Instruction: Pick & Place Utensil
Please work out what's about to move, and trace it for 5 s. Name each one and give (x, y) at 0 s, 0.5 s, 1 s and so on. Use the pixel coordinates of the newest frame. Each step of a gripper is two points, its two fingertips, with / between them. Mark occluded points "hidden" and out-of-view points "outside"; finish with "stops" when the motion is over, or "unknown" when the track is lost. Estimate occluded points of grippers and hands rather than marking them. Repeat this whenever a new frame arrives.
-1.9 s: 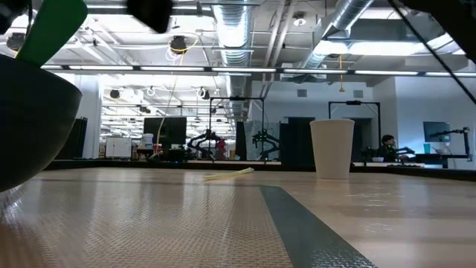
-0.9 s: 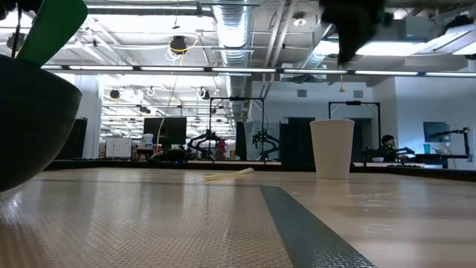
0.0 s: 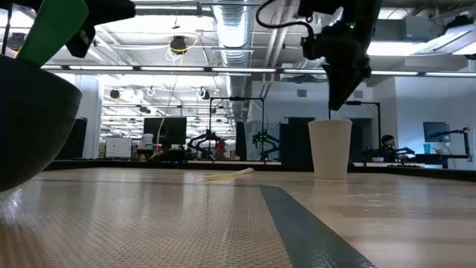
white paper cup: (330, 148) (330, 148) (330, 148) (329, 148) (291, 103) (242, 15) (238, 58) (233, 102) (229, 129) stops
robot's left gripper: (132, 10)/(131, 6) (131, 8)/(130, 5) (130, 6)/(129, 2) (130, 6)/(129, 2) (128, 1)/outside outside stops
robot's right gripper: (330, 109)/(333, 110) (319, 110)/(322, 111) (313, 120)/(317, 121) (317, 123)/(317, 123) (288, 67)/(288, 67) outside (244, 46)/(244, 46) (227, 81)/(227, 82) (211, 60)/(214, 67) (230, 5)/(232, 15) (256, 36)/(259, 39)

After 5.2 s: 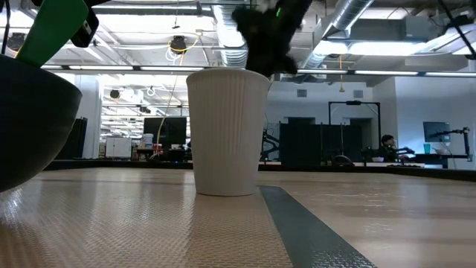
yellow straw: hidden hidden (257, 175) (264, 169) (275, 158) (273, 55) (234, 6) hidden hidden (243, 22) hidden
robot's right gripper: (244, 83)/(247, 86) (240, 151)/(244, 153) (233, 163)/(238, 165) (229, 173)/(234, 174) (230, 172)/(231, 172) (211, 35)/(211, 35) outside outside outside outside outside

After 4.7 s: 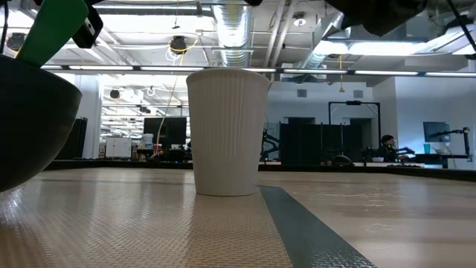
yellow straw: hidden hidden (209, 52) (193, 74) stops
robot's left gripper: outside outside outside outside outside outside (114, 21)/(113, 19) (120, 27)/(119, 27) (126, 35)/(125, 34) (126, 49)/(126, 49) (121, 61)/(121, 61)
robot's right gripper: outside outside outside outside outside (322, 39)/(321, 43) (339, 48)/(337, 51) (358, 65)/(355, 68) (368, 79)/(365, 82) stops

